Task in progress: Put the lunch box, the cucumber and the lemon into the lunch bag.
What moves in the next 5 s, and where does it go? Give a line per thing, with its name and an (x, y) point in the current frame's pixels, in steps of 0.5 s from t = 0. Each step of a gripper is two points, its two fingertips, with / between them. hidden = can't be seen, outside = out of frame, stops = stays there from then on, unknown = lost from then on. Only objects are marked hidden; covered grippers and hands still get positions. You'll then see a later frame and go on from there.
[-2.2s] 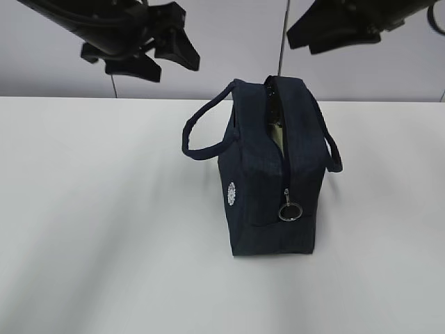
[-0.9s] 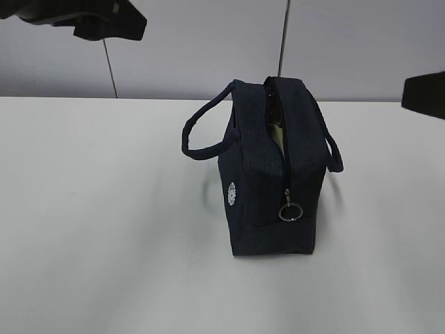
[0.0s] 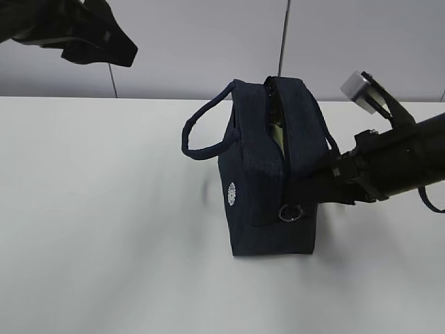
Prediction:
dark blue lunch bag: (270, 164) (270, 164) (268, 164) (268, 164) (269, 162) (269, 160) (268, 159) (266, 158) (265, 157) stops
robot's left gripper: (100, 44)/(132, 56) (101, 64)/(132, 76) (102, 64)/(133, 76) (102, 64)/(133, 76) (102, 66)/(132, 77) (101, 68)/(132, 80) (99, 68)/(129, 80) (98, 68)/(128, 81) stops
robot's right gripper: (288, 198)/(306, 197) (289, 207)/(307, 203) (286, 211)/(302, 205) (277, 218)/(289, 211) (280, 210)/(295, 204) (274, 205)/(289, 201) (267, 204)/(280, 201) (262, 208)/(272, 206) (258, 201)/(264, 200) (254, 187)/(260, 187) (256, 186)/(263, 187)

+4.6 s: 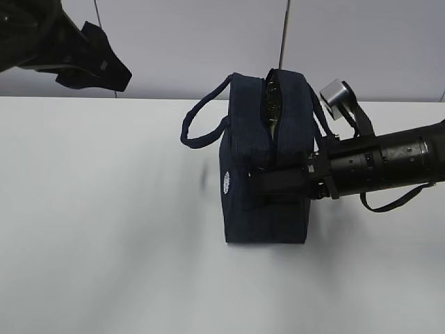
dark blue lunch bag: (264, 154) (264, 154) (264, 154) (264, 155) (263, 155) (261, 154) (258, 151) (255, 148) stops
robot's left gripper: (98, 69)/(127, 82) (98, 70)/(126, 82) (98, 70)/(125, 82) (97, 74)/(123, 86) (99, 122)/(123, 134) (106, 126)/(131, 136) (116, 123)/(141, 132) (137, 149)/(161, 157) (181, 156)/(204, 165) (193, 132)/(220, 140) (197, 144)/(224, 152)
robot's right gripper: (254, 183)/(260, 184) (256, 186)/(263, 187) (260, 186)/(263, 187) (262, 188)/(262, 188) (258, 194)/(258, 194) (257, 192)/(257, 192) (256, 164)/(256, 164) (254, 142)/(254, 142) (254, 138)/(254, 138) stops

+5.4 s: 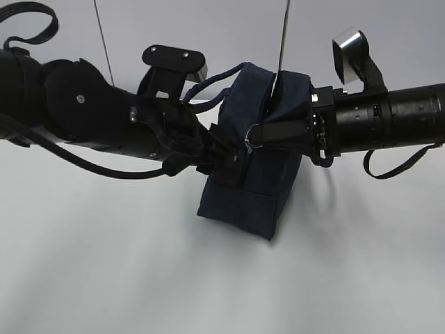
dark blue lunch bag: (255, 148) (252, 149) (251, 151) (249, 155) (250, 162) (249, 170) (246, 178) (244, 186) (243, 189) stops
robot's left gripper: (212, 147)/(239, 156) (226, 159)/(226, 159) (226, 168)/(226, 168) (223, 178)/(224, 178) (228, 199)/(228, 199) (233, 213)/(233, 213) (216, 230)/(216, 230) (207, 240)/(207, 240) (205, 241)/(205, 242) (202, 246)/(202, 246) (202, 248)/(202, 248)
robot's right gripper: (254, 137)/(254, 137) (254, 132)/(254, 132) (252, 110)/(252, 110) (252, 99)/(252, 99) (254, 91)/(254, 91) (256, 88)/(256, 88) (258, 86)/(258, 86) (264, 82)/(264, 82) (263, 64)/(263, 64) (260, 68)/(260, 68) (257, 70)/(257, 70)

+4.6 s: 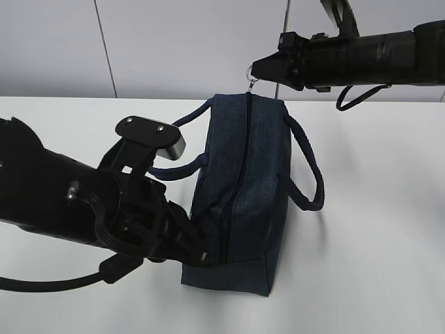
dark blue lunch bag: (241, 191) (241, 192) (241, 192) (241, 192) (241, 192) (240, 192) (240, 192) (236, 192) (229, 190) (223, 184) (232, 183)
robot's left gripper: (202, 246)/(202, 246) (202, 249)/(202, 249) (191, 250)/(209, 260) (153, 225)/(175, 233) (128, 117)/(150, 120) (179, 107)/(200, 109) (203, 129)/(224, 128) (217, 144)/(224, 144) (212, 140)/(212, 140) (225, 136)/(225, 136) (236, 126)/(237, 126)
robot's right gripper: (259, 69)/(259, 69) (256, 70)/(256, 70) (254, 69)/(254, 69) (251, 69)/(251, 69) (250, 68)/(250, 68) (250, 68)/(250, 68) (250, 68)/(250, 68) (250, 68)/(250, 68) (255, 69)/(255, 69) (258, 70)/(258, 70) (259, 67)/(259, 67)

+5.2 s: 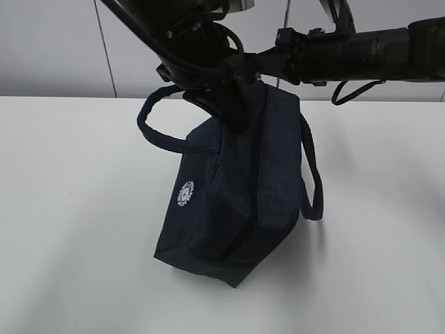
dark blue lunch bag: (235, 182) (245, 187) (255, 190) (259, 192) (261, 193) (256, 194) (242, 197) (228, 200) (214, 203) (209, 199) (203, 195)
robot's left gripper: (245, 129)/(245, 129) (258, 124)/(258, 124) (270, 123)/(271, 123) (278, 119)/(278, 119) (281, 107)/(281, 107) (277, 100)/(277, 100) (265, 116)/(265, 116) (243, 143)/(243, 143) (227, 158)/(228, 158) (212, 150)/(212, 150) (197, 136)/(215, 141)
robot's right gripper: (257, 64)/(257, 64) (251, 71)/(251, 71) (247, 75)/(247, 75) (244, 74)/(244, 74) (241, 74)/(241, 74) (237, 73)/(237, 73) (239, 73)/(239, 73) (249, 80)/(249, 80) (250, 82)/(250, 82) (252, 84)/(252, 84) (253, 84)/(253, 84)

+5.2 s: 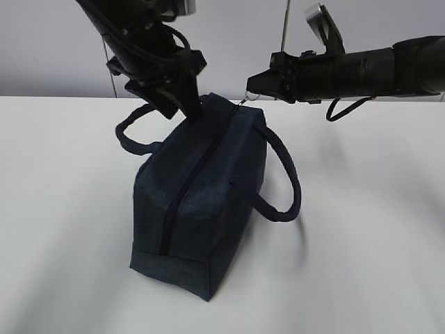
dark blue lunch bag: (200, 193) (198, 193) (197, 193) (193, 191) (189, 184) (188, 172) (186, 160) (184, 148) (180, 141) (180, 147) (185, 159)
robot's left gripper: (181, 114)/(200, 116) (186, 95)/(205, 94) (193, 110)/(211, 109) (198, 111)/(200, 111) (198, 100)/(200, 100) (201, 89)/(202, 89) (215, 75)/(216, 75) (212, 61)/(214, 61) (207, 59)/(208, 59) (201, 59)/(203, 59) (212, 83)/(214, 83)
robot's right gripper: (253, 85)/(253, 85) (252, 90)/(252, 90) (252, 91)/(252, 91) (252, 91)/(252, 91) (252, 90)/(252, 90) (253, 90)/(253, 90) (257, 90)/(257, 90) (255, 89)/(255, 89) (251, 85)/(251, 85) (244, 64)/(253, 75) (266, 23)/(273, 37)

